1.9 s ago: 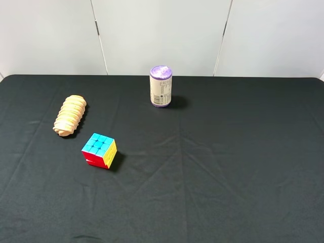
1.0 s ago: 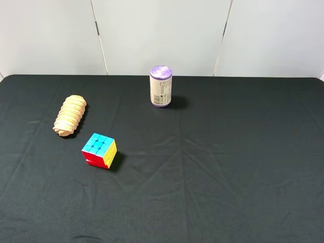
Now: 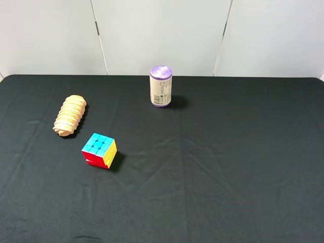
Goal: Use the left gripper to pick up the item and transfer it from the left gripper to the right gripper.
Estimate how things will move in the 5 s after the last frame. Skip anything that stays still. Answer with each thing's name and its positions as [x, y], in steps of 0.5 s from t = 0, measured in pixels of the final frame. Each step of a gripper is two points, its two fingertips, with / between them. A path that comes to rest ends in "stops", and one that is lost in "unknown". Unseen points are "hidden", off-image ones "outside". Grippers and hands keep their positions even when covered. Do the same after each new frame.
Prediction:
ridged bread roll: [70, 115] [70, 115] [70, 115] [70, 115] [70, 115] [70, 115] [70, 115] [70, 115] [70, 115] [64, 105] [52, 93]
left gripper: outside outside [0, 110]/[25, 112] [14, 115]/[42, 117] [32, 121]/[63, 122] [49, 127]/[84, 127] [52, 131]/[85, 129] [55, 129]/[80, 128] [59, 126]/[75, 127] [54, 116]/[68, 118] [41, 104]/[56, 107]

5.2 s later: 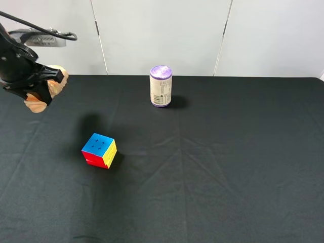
ridged bread roll: [46, 89] [80, 95] [116, 110] [144, 126] [170, 122] [177, 115] [178, 115] [181, 113] [184, 108] [193, 106] [202, 104]
left gripper: [34, 100]/[50, 103] [66, 106]/[78, 112] [100, 117]/[106, 126] [121, 129]/[122, 140] [144, 128]/[144, 138] [151, 122]/[151, 133] [152, 122]/[152, 132] [155, 120]/[155, 130] [158, 115]/[158, 126] [167, 113]/[167, 124] [176, 112]/[177, 122]
right gripper: outside outside outside outside outside outside [259, 112]/[280, 120] [227, 103]/[248, 114] [217, 92]/[232, 106] [214, 89]/[227, 104] [209, 91]/[221, 106]

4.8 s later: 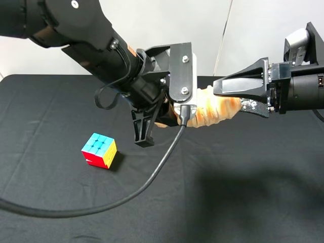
ridged bread roll: [200, 107] [205, 100] [205, 103] [205, 106] [207, 106] [206, 106] [204, 107] [203, 108] [203, 108] [205, 108] [207, 108]
left gripper: [173, 115]/[174, 125] [179, 109]/[180, 119] [179, 113]/[181, 123] [179, 116]/[181, 127] [181, 106]/[188, 131] [176, 98]/[185, 133] [167, 92]/[176, 133] [98, 70]/[120, 122] [27, 84]/[54, 139] outside outside
right gripper: [213, 88]/[226, 104] [204, 95]/[216, 107] [202, 101]/[212, 106] [201, 106]/[207, 105] [201, 106]/[207, 105] [201, 106]/[207, 105] [201, 106]/[207, 105] [200, 106]/[207, 105] [201, 106]/[207, 105] [202, 107]/[208, 106] [204, 107]/[210, 106]

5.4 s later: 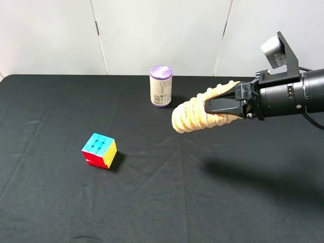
ridged bread roll: [208, 107] [208, 108] [218, 117] [227, 126] [234, 119] [232, 118] [231, 118] [234, 116] [238, 116] [242, 120] [242, 120]
right gripper: [205, 106]/[211, 105] [205, 107]/[211, 106] [214, 114]/[220, 113] [223, 122]/[229, 121] [229, 114]/[237, 114] [226, 113]/[236, 114] [222, 114]/[237, 116] [217, 114]/[240, 117] [213, 116]/[244, 120] [219, 112]/[250, 115] [236, 90]/[271, 92]

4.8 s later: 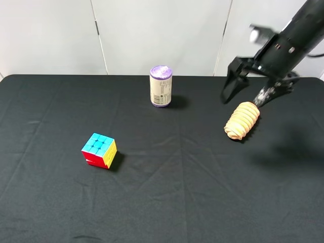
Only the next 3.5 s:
right gripper: [224, 101]/[256, 105] [253, 74]/[294, 74] outside outside outside outside outside outside

